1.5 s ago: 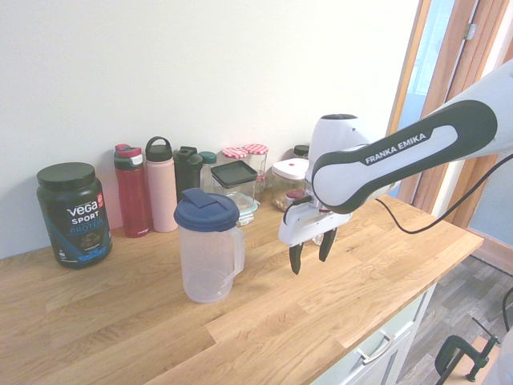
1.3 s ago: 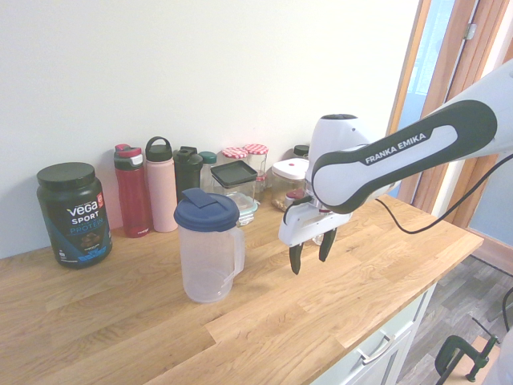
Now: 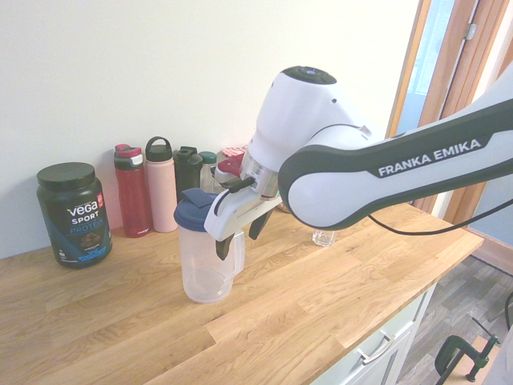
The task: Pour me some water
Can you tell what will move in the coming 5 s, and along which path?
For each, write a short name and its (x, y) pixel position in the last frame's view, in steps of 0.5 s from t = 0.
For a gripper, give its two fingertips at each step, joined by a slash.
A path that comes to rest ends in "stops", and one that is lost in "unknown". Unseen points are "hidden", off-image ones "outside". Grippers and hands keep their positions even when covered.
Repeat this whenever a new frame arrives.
clear pitcher with blue lid: (208, 246) (208, 246) (208, 246) (207, 247) (223, 248) (283, 229) (370, 228) (389, 214) (408, 201) (413, 187) (402, 187)
robot gripper: (223, 260)/(253, 240) (218, 263)/(247, 247) (223, 261)/(243, 248) (228, 259)/(240, 250) (245, 257)/(257, 248) (310, 237)/(320, 229) (398, 233)/(406, 226) (416, 215)/(423, 209) (435, 197)/(440, 192) (438, 178)/(440, 174) (420, 172)/(422, 168)

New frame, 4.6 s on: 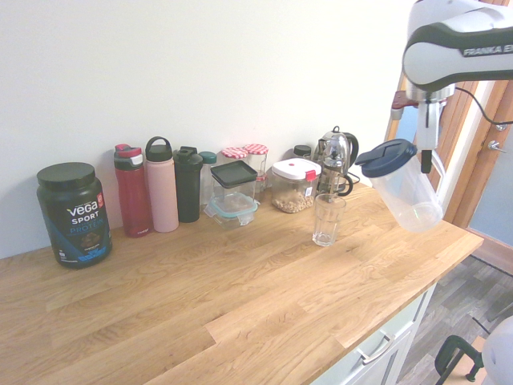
clear pitcher with blue lid: (402, 184) (401, 187) (387, 197) (376, 195) (378, 198) (371, 206) (314, 213) (242, 223) (214, 240) (205, 246) (204, 247)
robot gripper: (426, 174)/(427, 170) (418, 172)/(420, 168) (400, 184)/(403, 179) (390, 183)/(393, 178) (399, 187)/(401, 182) (400, 197)/(402, 192) (339, 210)/(348, 204) (256, 230)/(270, 223) (224, 251)/(238, 245) (211, 263)/(228, 257) (209, 271)/(231, 265)

